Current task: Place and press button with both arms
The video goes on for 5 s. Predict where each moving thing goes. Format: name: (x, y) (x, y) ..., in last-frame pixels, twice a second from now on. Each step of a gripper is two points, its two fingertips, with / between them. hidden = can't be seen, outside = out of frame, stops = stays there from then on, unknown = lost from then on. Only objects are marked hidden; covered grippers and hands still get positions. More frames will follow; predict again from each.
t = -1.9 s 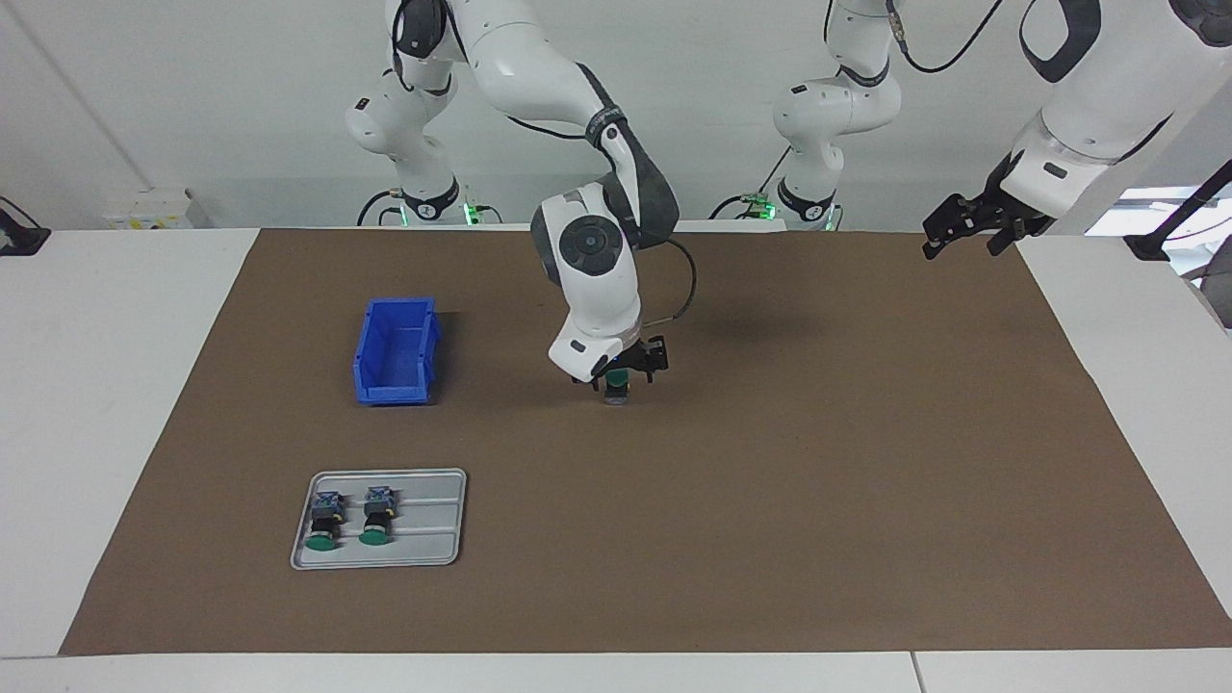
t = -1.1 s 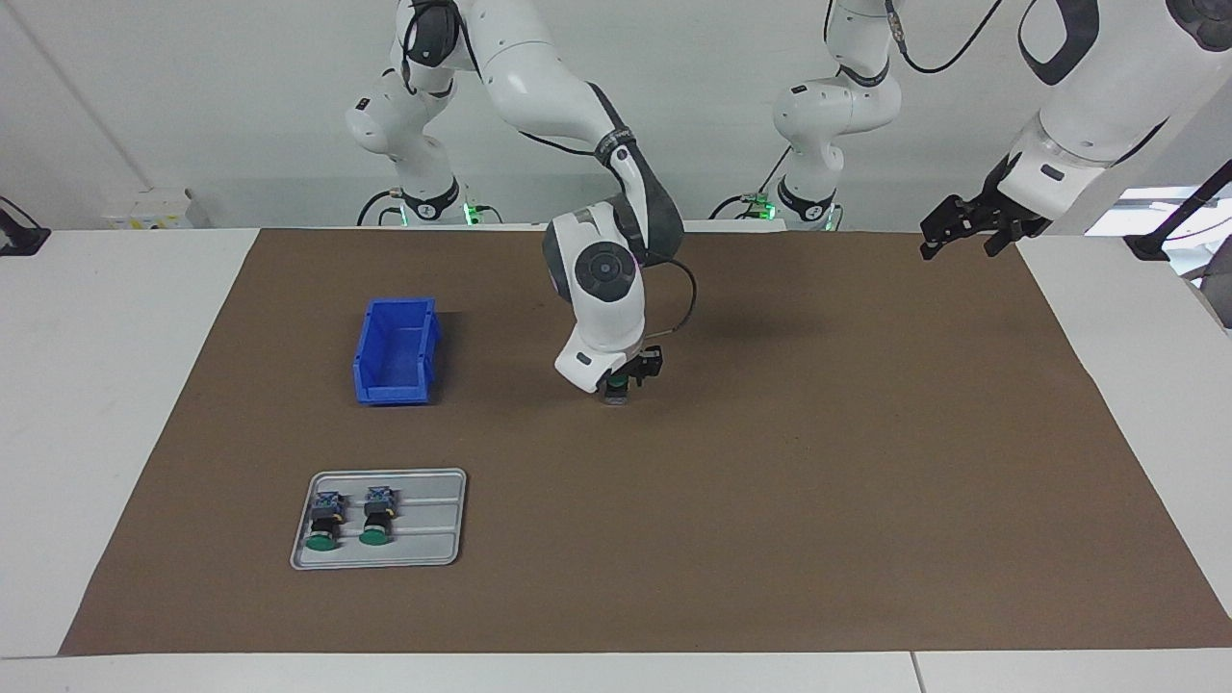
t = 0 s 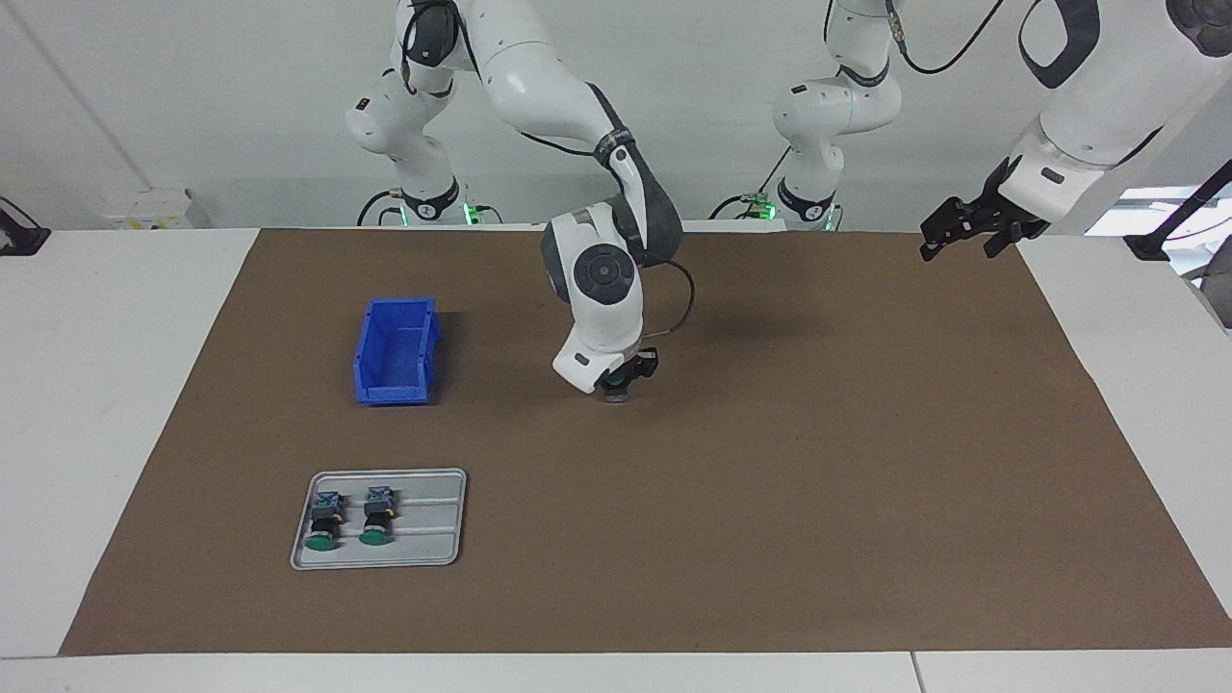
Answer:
green push button: (616, 385) (572, 372) (490, 346) (397, 315) (368, 299) (381, 302) (376, 313) (383, 326) (386, 338) (384, 348) (391, 356)
robot's right gripper: (604, 385)/(624, 383) (569, 377)/(591, 376) (474, 332)/(498, 334) (370, 305)/(395, 309) (352, 285)/(376, 286) (372, 306)/(395, 305) (366, 313)/(388, 310) (375, 325)/(397, 323) (374, 338)/(396, 336) (372, 349)/(394, 346) (388, 354)/(410, 351)

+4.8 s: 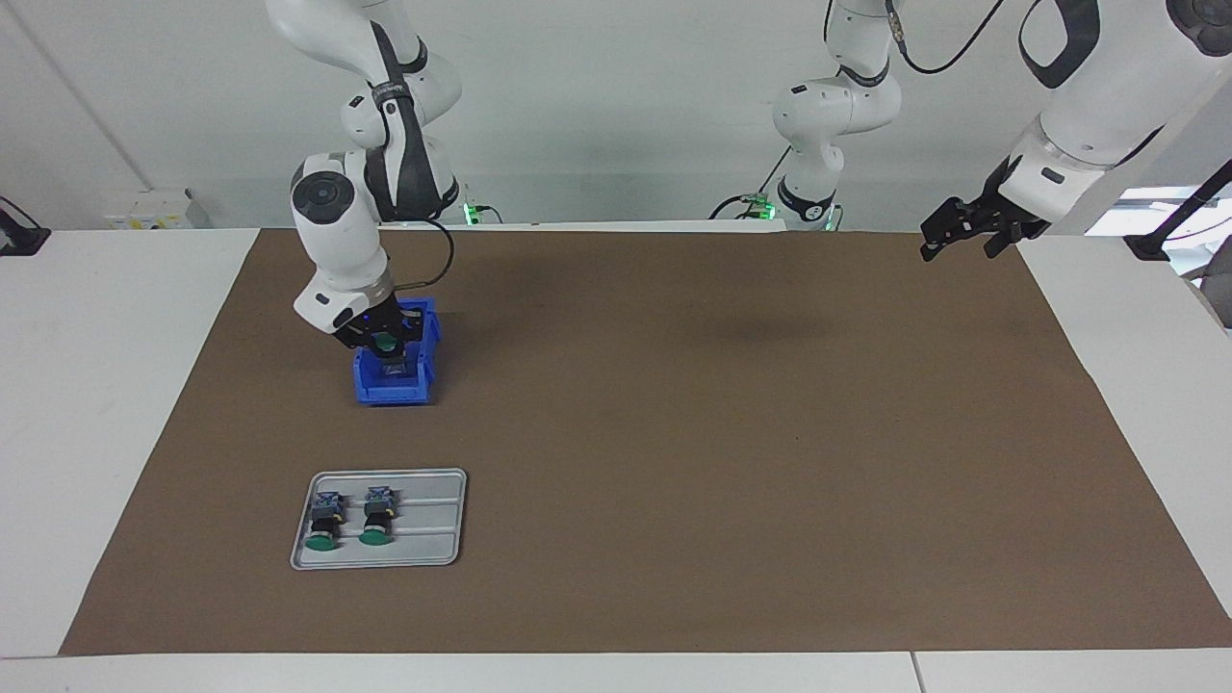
robot's right gripper: (379, 354)/(400, 352) (397, 353)/(418, 350) (394, 352)/(415, 349) (377, 351)/(418, 346) (373, 351)/(420, 345) (363, 335)/(411, 329) (316, 304)/(371, 299) (258, 278)/(321, 277) (226, 258)/(291, 259) (204, 255)/(270, 258) (202, 255)/(268, 257)

